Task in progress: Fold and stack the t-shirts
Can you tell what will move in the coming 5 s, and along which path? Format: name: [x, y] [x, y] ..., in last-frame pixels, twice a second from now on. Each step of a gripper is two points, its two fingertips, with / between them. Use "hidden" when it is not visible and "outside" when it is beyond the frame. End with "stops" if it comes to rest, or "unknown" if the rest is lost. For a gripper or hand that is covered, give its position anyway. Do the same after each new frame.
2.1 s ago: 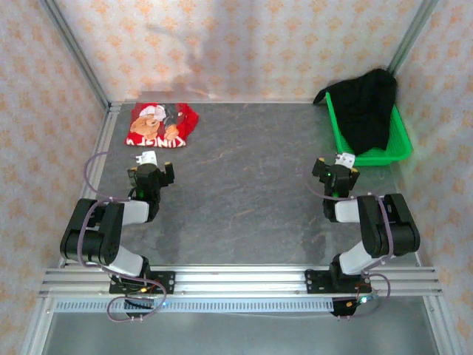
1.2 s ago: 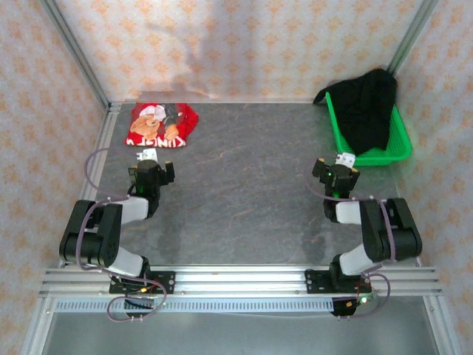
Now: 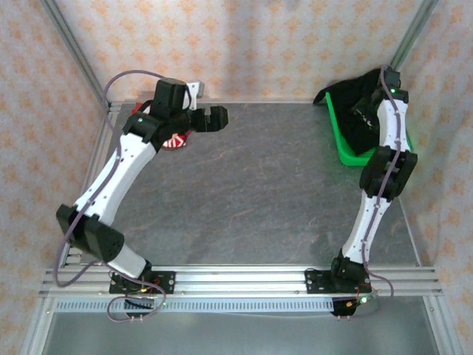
black t-shirt: [362, 107] [362, 107] [355, 101] [347, 93] [321, 92] [275, 105] [261, 148] [263, 170] [270, 171] stops
robot's left gripper: [199, 118]/[225, 116] [187, 119]/[214, 118] [182, 120]/[210, 119] [181, 116]/[208, 113] [190, 101]/[215, 97] [157, 75]/[184, 66] [156, 110]/[182, 103] [186, 170]/[207, 165] [203, 192]/[221, 190] [218, 193]/[236, 191] [229, 179]/[242, 176]
robot's right gripper: [357, 113]/[370, 125] [343, 130]/[350, 138] [345, 127]/[345, 127] [344, 68]/[344, 68] [333, 12]/[333, 12] outside [271, 123]/[271, 123] [299, 128]/[299, 128] [298, 140]/[308, 153] [290, 194]/[306, 201] [292, 184]/[308, 189]

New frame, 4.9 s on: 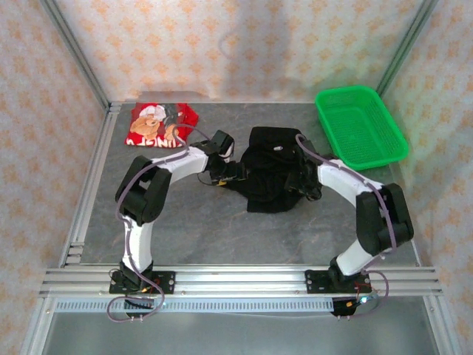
black t-shirt: [271, 172] [271, 164] [261, 155] [247, 157] [232, 173] [237, 179] [240, 177] [246, 185] [247, 183] [242, 171] [237, 159]
robot's left gripper: [227, 181]/[243, 178] [227, 172]/[228, 172] [203, 114]/[203, 114] [197, 113]/[197, 113] [179, 119]/[179, 119] [195, 133]/[196, 133] [194, 133]/[194, 133] [191, 184]/[191, 184] [190, 193]/[190, 193] [189, 194]/[189, 194] [182, 166]/[182, 166]
robot's right gripper: [292, 188]/[308, 194] [300, 176]/[301, 176] [298, 151]/[299, 152] [285, 168]/[286, 168] [277, 179]/[277, 180] [270, 175]/[270, 175] [280, 179]/[280, 179] [286, 176]/[301, 186] [282, 159]/[296, 161] [277, 169]/[290, 169] [279, 140]/[279, 140]

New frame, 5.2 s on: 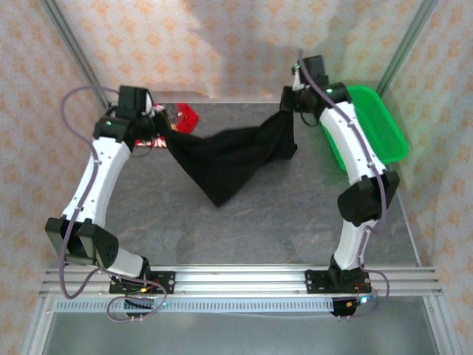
black t-shirt: [235, 154] [249, 133] [251, 151] [243, 159] [243, 168] [252, 171] [253, 170] stops
robot's left gripper: [167, 127]/[167, 126] [131, 83]/[131, 83] [150, 143]/[150, 143] [122, 111]/[122, 111] [141, 120]/[142, 120] [161, 129]/[175, 121] [186, 192]/[203, 180] [209, 214]/[222, 204] [217, 212]/[227, 205] [229, 207]/[229, 207] [223, 169]/[223, 169]
robot's right gripper: [286, 102]/[286, 102] [328, 65]/[328, 65] [318, 135]/[318, 135] [321, 127]/[321, 127] [308, 135]/[308, 135] [298, 134]/[301, 136] [296, 140]/[313, 150] [297, 160]/[314, 170] [297, 160]/[315, 169] [301, 172]/[320, 181] [303, 209]/[319, 222]

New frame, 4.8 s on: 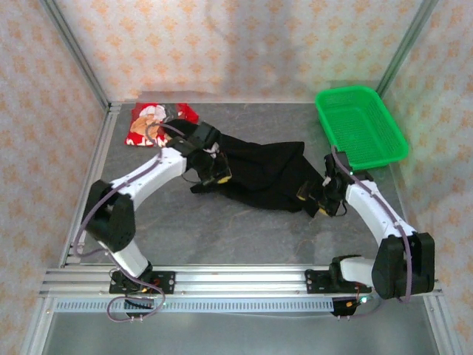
black t-shirt: [255, 168] [255, 168] [255, 168] [255, 168] [255, 168] [255, 168] [256, 168] [255, 158] [255, 134] [241, 101] [231, 91]
robot's left gripper: [228, 178]/[228, 178] [223, 175]/[223, 175] [221, 175]/[221, 175] [221, 175]/[222, 175] [222, 176]/[222, 176] [222, 177]/[223, 177] [222, 178]/[222, 178] [203, 139]/[203, 139] [156, 67]/[156, 67] [115, 27]/[115, 27] [88, 16]/[88, 16]
robot's right gripper: [303, 197]/[320, 208] [303, 211]/[316, 225] [308, 203]/[316, 216] [310, 199]/[317, 211] [309, 196]/[317, 210] [309, 203]/[315, 217] [314, 212]/[314, 213] [332, 166]/[332, 166] [348, 85]/[348, 85] [369, 5]/[369, 5] outside

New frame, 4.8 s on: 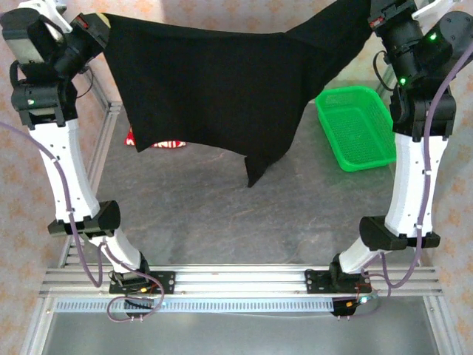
black t-shirt: [229, 87] [234, 98] [234, 113] [219, 140] [215, 164] [219, 155] [222, 146] [224, 140] [219, 150] [213, 160] [211, 163]
robot's left gripper: [101, 19]/[101, 19] [62, 14]/[63, 14] [38, 16]/[38, 16] [96, 70]/[96, 70] [124, 117]/[124, 117] [101, 84]/[101, 84] [76, 84]/[76, 84] [79, 90]/[79, 90] [124, 119]/[124, 119] stops
robot's right gripper: outside [406, 9]/[406, 9] outside [344, 26]/[344, 26] [288, 88]/[288, 88] [335, 55]/[335, 55] [405, 65]/[405, 65] [376, 44]/[376, 44] [307, 83]/[307, 83] [288, 92]/[288, 92] [288, 106]/[288, 106]

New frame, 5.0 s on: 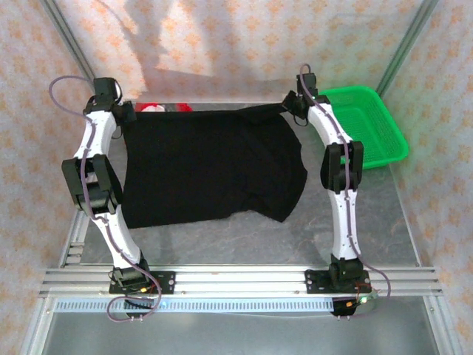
black t-shirt: [211, 163] [212, 168] [213, 172] [213, 174] [214, 175] [213, 176] [212, 177] [212, 177] [212, 177] [212, 177] [214, 181]
robot's left gripper: [124, 116]/[125, 116] [126, 127]/[126, 127] [127, 135]/[127, 135] [126, 142]/[126, 142] [126, 146]/[126, 146] [128, 157]/[128, 157] [128, 162]/[128, 162] [125, 160]/[129, 159] [105, 141]/[119, 133] [152, 154]/[164, 147] [150, 181]/[161, 173]
robot's right gripper: [288, 105]/[288, 105] [293, 116]/[293, 116] [296, 128]/[296, 128] [296, 142]/[296, 142] [295, 149]/[295, 149] [294, 154]/[294, 154] [294, 158]/[294, 158] [292, 165]/[292, 165] [290, 160]/[300, 174] [282, 158]/[294, 170] [287, 167]/[298, 180]

